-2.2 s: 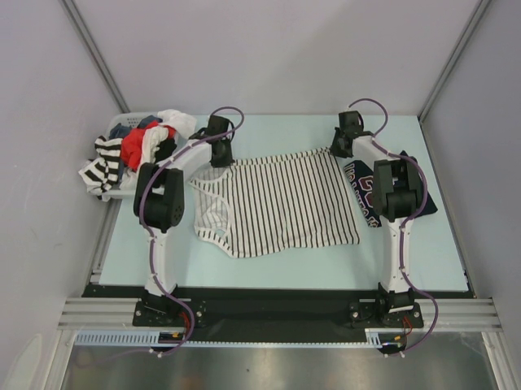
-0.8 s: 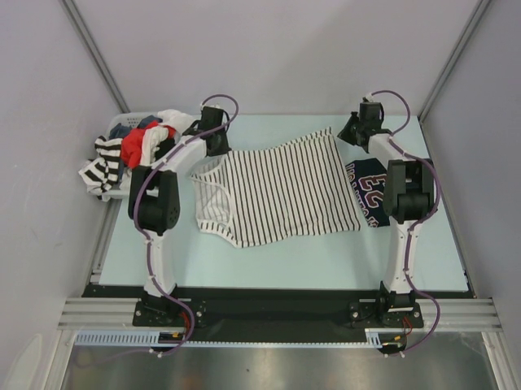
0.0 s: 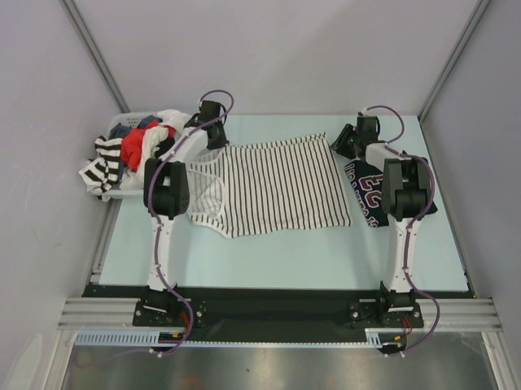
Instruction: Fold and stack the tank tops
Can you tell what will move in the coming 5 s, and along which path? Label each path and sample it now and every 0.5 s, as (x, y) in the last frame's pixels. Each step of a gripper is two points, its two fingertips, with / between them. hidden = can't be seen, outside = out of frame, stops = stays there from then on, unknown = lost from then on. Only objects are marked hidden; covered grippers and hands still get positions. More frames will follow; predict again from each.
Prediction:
black and white striped tank top: (270, 186) (269, 186) (269, 186) (269, 186) (269, 186) (271, 186) (274, 187) (275, 187) (275, 187) (276, 190) (275, 198)
robot's left gripper: (222, 147)/(222, 147) (209, 158)/(225, 154) (200, 170)/(226, 164) (206, 220)/(229, 214) (204, 229)/(226, 221) (206, 234)/(227, 226) (220, 240)/(230, 236) (232, 242)/(240, 239) (236, 237)/(242, 235) (233, 234)/(233, 234) (227, 244)/(227, 244)
robot's right gripper: (331, 148)/(337, 151) (334, 148)/(342, 153) (348, 193)/(353, 197) (350, 221)/(355, 226) (345, 218)/(348, 221) (353, 219)/(353, 219) (361, 218)/(361, 218) (361, 219)/(361, 219) (360, 219)/(360, 219) (360, 227)/(360, 227) (358, 245)/(358, 245)

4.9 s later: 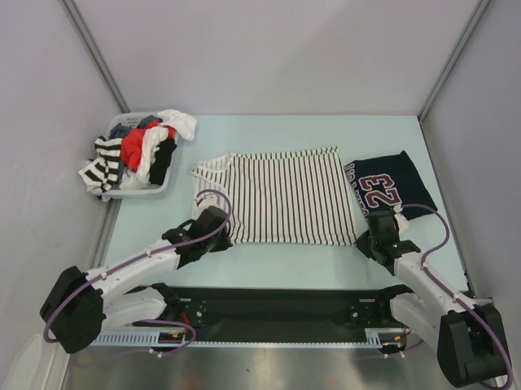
robot's left gripper: (228, 240)/(228, 240) (225, 247)/(225, 247) (225, 231)/(225, 231) (226, 218)/(226, 218) (228, 209)/(228, 209) (226, 204)/(226, 204) (227, 207)/(227, 207) (211, 194)/(228, 191) (209, 197)/(227, 194) stops
robot's right gripper: (358, 243)/(358, 243) (360, 240)/(360, 240) (358, 225)/(358, 225) (355, 209)/(355, 209) (354, 199)/(354, 199) (350, 195)/(350, 195) (348, 199)/(348, 199) (348, 185)/(358, 192) (343, 191)/(350, 196) (347, 193)/(347, 193) (349, 189)/(349, 189)

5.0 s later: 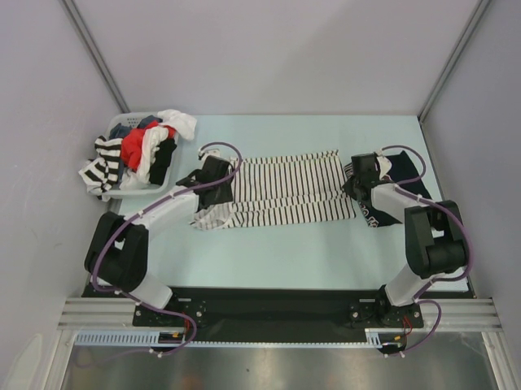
black and white striped tank top: (274, 190) (274, 190) (274, 190) (274, 190) (273, 190) (271, 190) (270, 195) (273, 197) (273, 197) (273, 197) (265, 213)
robot's left gripper: (211, 198)/(227, 196) (192, 216)/(208, 211) (184, 222)/(198, 214) (187, 231)/(201, 220) (190, 232)/(198, 224) (182, 220)/(182, 220) (168, 225)/(187, 206) (215, 231)/(222, 227) (227, 232)/(235, 228) (236, 223)/(236, 223) (223, 242)/(223, 242)
robot's right gripper: (349, 189)/(349, 189) (345, 184)/(357, 193) (353, 209)/(361, 218) (350, 215)/(350, 216) (350, 216)/(350, 216) (350, 217)/(350, 217) (348, 225)/(348, 225) (349, 230)/(349, 230) (349, 230)/(349, 230) (350, 231)/(350, 231) (345, 246)/(345, 246)

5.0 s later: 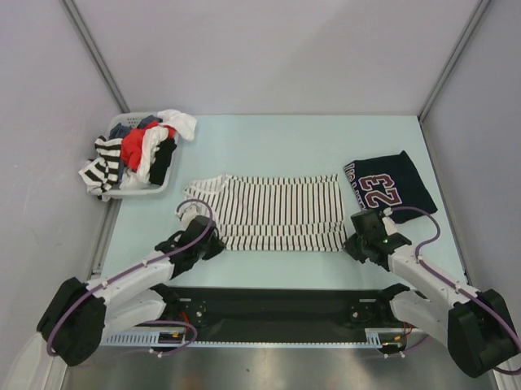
black and white striped tank top: (265, 214) (266, 223) (266, 223) (266, 223) (266, 223) (266, 223) (266, 223) (266, 224) (266, 227) (265, 230) (265, 233)
robot's left gripper: (222, 244)/(222, 244) (207, 262)/(221, 255) (197, 223)/(217, 215) (215, 193)/(229, 190) (224, 184)/(235, 182) (225, 181)/(236, 179) (229, 180)/(229, 180) (225, 176)/(225, 176) (223, 192)/(223, 192) (225, 208)/(225, 208) (221, 218)/(221, 218)
robot's right gripper: (345, 248)/(345, 248) (348, 254)/(360, 266) (338, 209)/(349, 214) (335, 183)/(344, 186) (335, 182)/(343, 184) (335, 180)/(343, 182) (339, 182)/(339, 182) (340, 177)/(340, 177) (344, 192)/(344, 192) (346, 205)/(346, 205) (349, 221)/(349, 221)

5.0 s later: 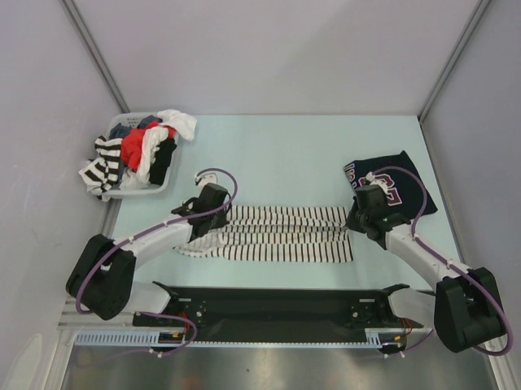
robot's left gripper: (221, 218)/(221, 218) (222, 229)/(222, 229) (208, 233)/(222, 230) (213, 210)/(228, 207) (205, 216)/(213, 213) (188, 214)/(201, 207) (184, 230)/(201, 220) (173, 258)/(190, 240) (178, 248)/(183, 241) (186, 225)/(186, 225) (206, 186)/(206, 186)
robot's right gripper: (349, 221)/(349, 221) (347, 228)/(349, 228) (347, 227)/(355, 230) (342, 212)/(342, 212) (341, 212)/(341, 212) (344, 207)/(350, 210) (347, 210)/(353, 213) (348, 209)/(349, 210) (348, 210)/(348, 210) (348, 213)/(348, 213) (331, 235)/(331, 235)

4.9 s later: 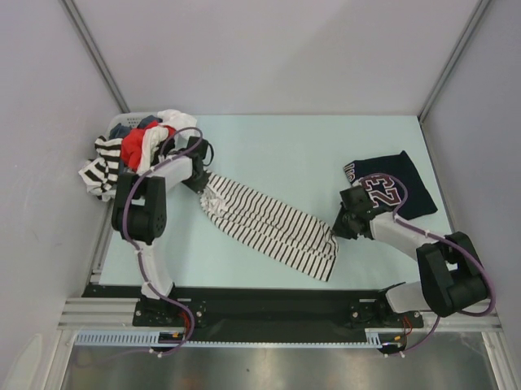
black and white striped tank top: (269, 226) (268, 215) (266, 214) (266, 214) (266, 214) (266, 214) (267, 211) (270, 202) (271, 197) stops
robot's left gripper: (202, 190)/(202, 190) (248, 155)/(248, 155) (261, 149)/(268, 142) (231, 148)/(249, 135) (230, 204)/(246, 197) (235, 201)/(244, 197) (243, 195)/(243, 195) (247, 183)/(247, 183) (229, 207)/(242, 201) (226, 245)/(239, 242) (233, 251)/(245, 248)
robot's right gripper: (333, 232)/(333, 232) (307, 258)/(307, 259) (282, 262)/(295, 264) (304, 226)/(317, 230) (299, 199)/(306, 203) (293, 185)/(298, 188) (294, 183)/(294, 183) (296, 169)/(299, 171) (304, 200)/(313, 203) (301, 249)/(314, 251) (293, 257)/(302, 258)

